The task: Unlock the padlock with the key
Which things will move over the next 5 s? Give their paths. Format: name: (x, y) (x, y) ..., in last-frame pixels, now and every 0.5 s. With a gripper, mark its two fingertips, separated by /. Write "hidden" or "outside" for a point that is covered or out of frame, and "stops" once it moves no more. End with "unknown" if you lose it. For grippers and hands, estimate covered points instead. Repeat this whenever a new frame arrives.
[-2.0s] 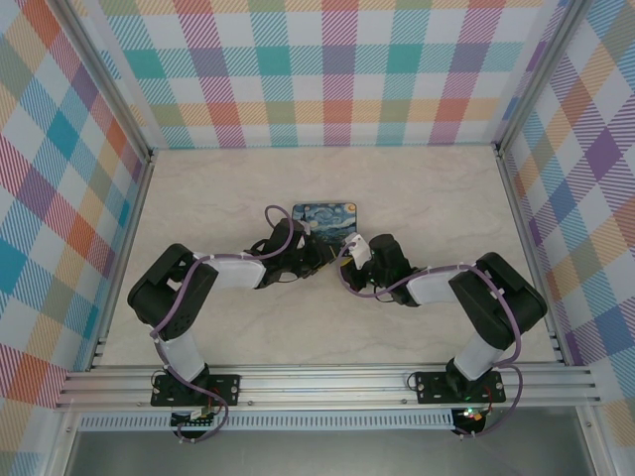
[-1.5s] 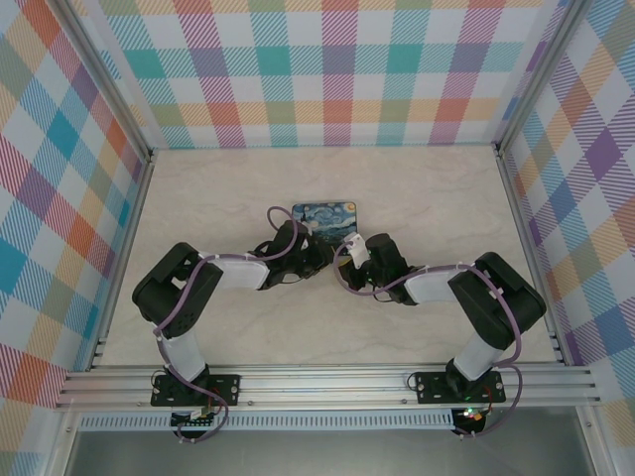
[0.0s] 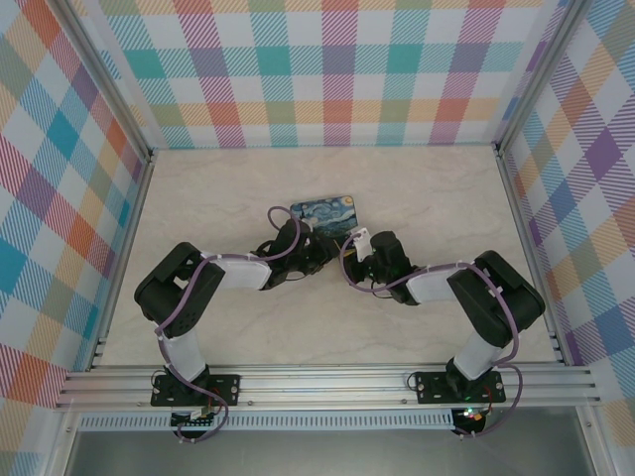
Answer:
robot's left gripper: (334, 256)/(339, 251) (316, 257)/(331, 244) (310, 262)/(321, 251) (320, 261)/(327, 251) (325, 259)/(329, 254) (321, 258)/(326, 251) stops
robot's right gripper: (338, 259)/(339, 258) (338, 263)/(338, 263) (331, 262)/(332, 262) (329, 262)/(329, 262) (328, 263)/(328, 263) (328, 264)/(328, 264) (328, 264)/(329, 264) (331, 264)/(337, 266) (339, 271)/(353, 262) (339, 280)/(356, 252) (333, 271)/(342, 256)

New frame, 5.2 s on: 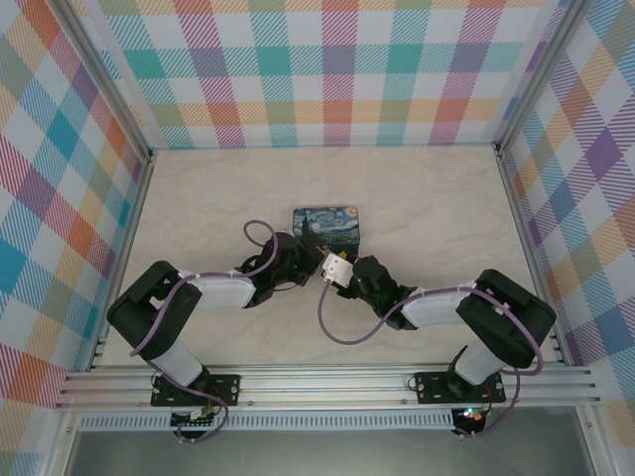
robot's left gripper: (324, 256)/(324, 255) (324, 255)/(324, 255) (324, 255)/(324, 254) (324, 255)/(324, 255) (323, 256)/(323, 255) (324, 256)/(324, 256) (325, 256)/(325, 256) (321, 263)/(328, 253) (302, 256)/(315, 243) (270, 222)/(291, 207) (281, 220)/(307, 208)
robot's right gripper: (332, 269)/(339, 257) (334, 267)/(338, 260) (332, 266)/(335, 262) (333, 266)/(333, 265) (331, 267)/(332, 267) (332, 267)/(333, 267) (334, 268)/(335, 268) (340, 271)/(340, 270) stops

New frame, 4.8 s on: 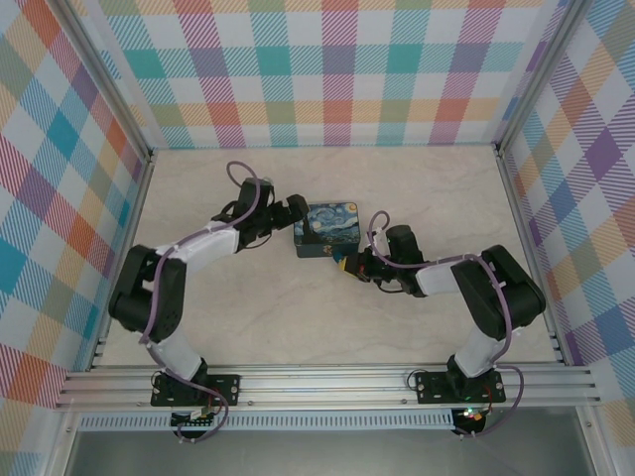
Starry Night tin box: (326, 230) (326, 230) (326, 235) (325, 240) (325, 247) (325, 250) (325, 250) (323, 246) stops
small blue padlock: (337, 256) (337, 256) (333, 264) (329, 271) (330, 277) (332, 278) (332, 279) (337, 269) stops
small silver key: hidden hidden hidden (322, 278) (323, 282) (324, 283) (325, 284) (332, 277) stops
robot's left gripper: (275, 220)/(301, 207) (288, 220)/(312, 208) (289, 223)/(312, 211) (283, 235)/(306, 221) (282, 246)/(305, 232) (281, 251)/(305, 235) (281, 253)/(305, 237) (279, 253)/(302, 236) (278, 254)/(301, 237) (276, 256)/(299, 239) (272, 254)/(296, 236)
robot's right gripper: (341, 266)/(342, 266) (342, 267)/(342, 267) (346, 270)/(352, 275) (356, 264)/(366, 267) (348, 275)/(354, 279) (340, 274)/(344, 278) (339, 270)/(342, 273) (341, 262)/(342, 263) (351, 253)/(351, 254) (348, 257)/(351, 260) (343, 261)/(347, 265)

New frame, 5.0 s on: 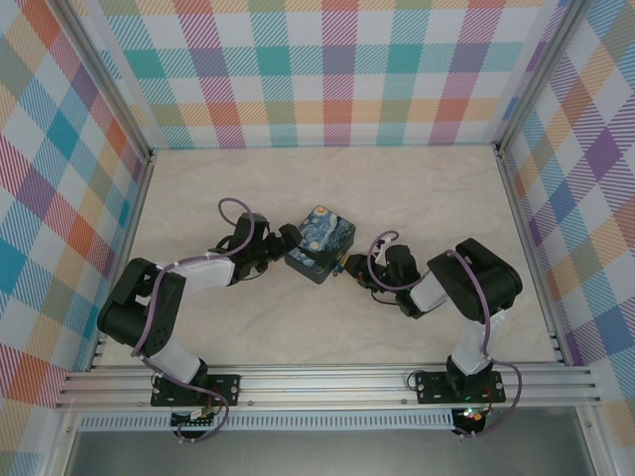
small blue padlock: (338, 267) (337, 266) (335, 265) (331, 265) (329, 266) (328, 265) (328, 265) (327, 265) (322, 266) stops
small silver key: (335, 274) (333, 274) (331, 273) (327, 273) (323, 273) (322, 273) (322, 273) (322, 272) (317, 272) (312, 272) (312, 272)
robot's right gripper: (343, 261)/(347, 265) (343, 253)/(346, 257) (339, 253)/(342, 257) (332, 256)/(336, 260) (333, 262)/(339, 265) (337, 259)/(345, 262) (333, 265)/(343, 267) (326, 265)/(334, 265) (324, 264)/(330, 264) (328, 269)/(329, 269) (332, 265)/(336, 266)

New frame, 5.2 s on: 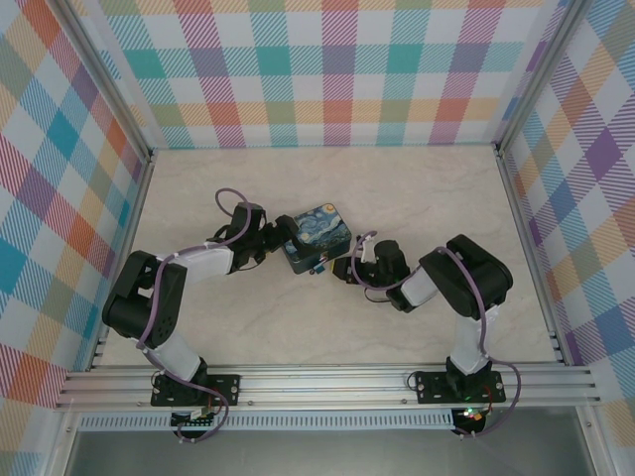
small blue padlock: (319, 267) (319, 267) (332, 262) (332, 262) (332, 262) (332, 262) (337, 259) stops
small silver key: (312, 272) (313, 272) (327, 268) (327, 268) (327, 268) (327, 268) (333, 266) stops
robot's left gripper: (272, 246)/(294, 229) (278, 249)/(296, 235) (289, 249)/(303, 239) (290, 249)/(303, 239) (290, 249)/(303, 239) (290, 249)/(303, 239) (290, 249)/(302, 239) (290, 249)/(302, 239) (290, 248)/(302, 239) (261, 231)/(290, 221) (284, 224)/(309, 222)
robot's right gripper: (330, 264)/(334, 265) (337, 248)/(342, 249) (342, 249)/(349, 250) (336, 256)/(342, 256) (331, 255)/(339, 255) (333, 253)/(339, 253) (342, 246)/(348, 248) (345, 247)/(350, 249) (338, 251)/(342, 253) stops

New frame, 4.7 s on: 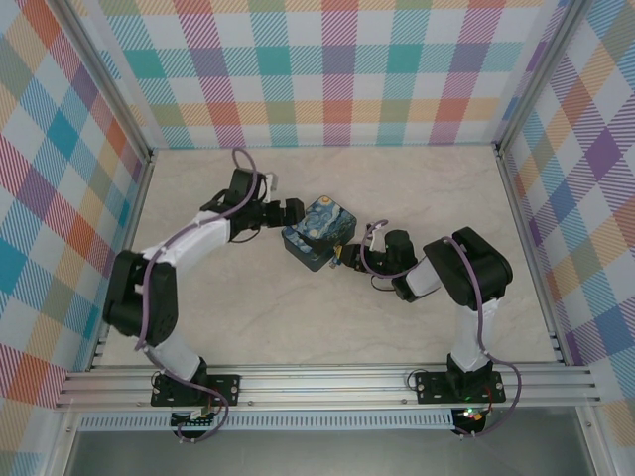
robot's left gripper: (269, 216)/(299, 212) (293, 226)/(312, 224) (292, 224)/(303, 221) (292, 222)/(300, 220) (292, 222)/(300, 220) (292, 222)/(299, 219) (292, 221)/(299, 218) stops
robot's right gripper: (338, 251)/(343, 252) (339, 251)/(344, 253) (343, 252)/(349, 254) (341, 251)/(346, 253) (333, 248)/(339, 250) (329, 255)/(332, 256) (330, 252)/(330, 252) (336, 252)/(340, 254) (335, 249)/(340, 250) (335, 245)/(342, 247) (330, 238)/(338, 240)

